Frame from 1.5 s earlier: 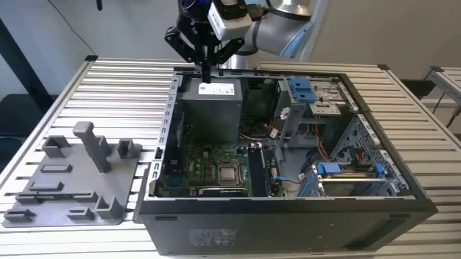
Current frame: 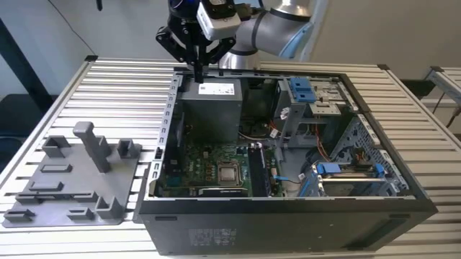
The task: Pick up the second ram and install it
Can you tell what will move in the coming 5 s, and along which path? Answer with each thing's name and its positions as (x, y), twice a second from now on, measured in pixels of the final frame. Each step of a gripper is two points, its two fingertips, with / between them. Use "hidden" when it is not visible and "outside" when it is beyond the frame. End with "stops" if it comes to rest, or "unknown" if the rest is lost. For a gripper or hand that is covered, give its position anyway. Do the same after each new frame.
gripper: (200, 80)/(199, 80) (197, 80)/(197, 80) (194, 80)/(194, 80) (192, 80)/(192, 80) (191, 81)/(190, 81) (188, 82)/(187, 82) (185, 83)/(185, 83) (182, 84)/(182, 84) (179, 86)/(178, 86) (175, 88)/(175, 88) (172, 91)/(171, 91)

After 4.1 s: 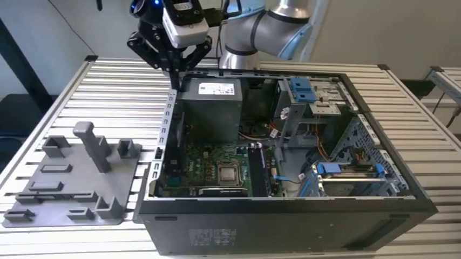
gripper: (178, 87)/(178, 86) (174, 89)/(174, 89) (171, 92)/(171, 92) (167, 94)/(167, 94) (164, 97)/(164, 97) (161, 100)/(160, 100) (154, 101)/(154, 101) (145, 103)/(145, 103) (136, 104)/(135, 104) (127, 105)/(126, 105) (116, 107)/(115, 107)

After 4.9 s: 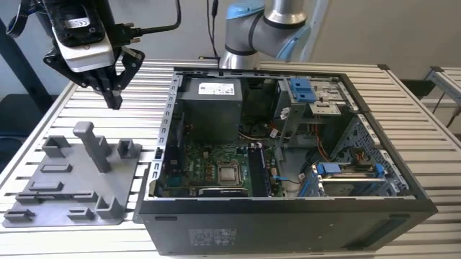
gripper: (118, 106)/(118, 106) (107, 107)/(107, 107) (98, 108)/(97, 108) (87, 109)/(86, 109) (74, 110)/(73, 110) (61, 111)/(60, 111) (52, 111)/(52, 111) (50, 111)/(49, 111) stops

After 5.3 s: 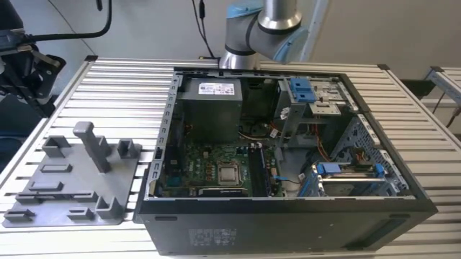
gripper: (47, 115)/(47, 115) (46, 119)/(45, 119) (37, 122)/(36, 122) (26, 124)/(26, 124) (20, 126)/(19, 126) (16, 130)/(16, 130) (14, 133)/(14, 133) stops

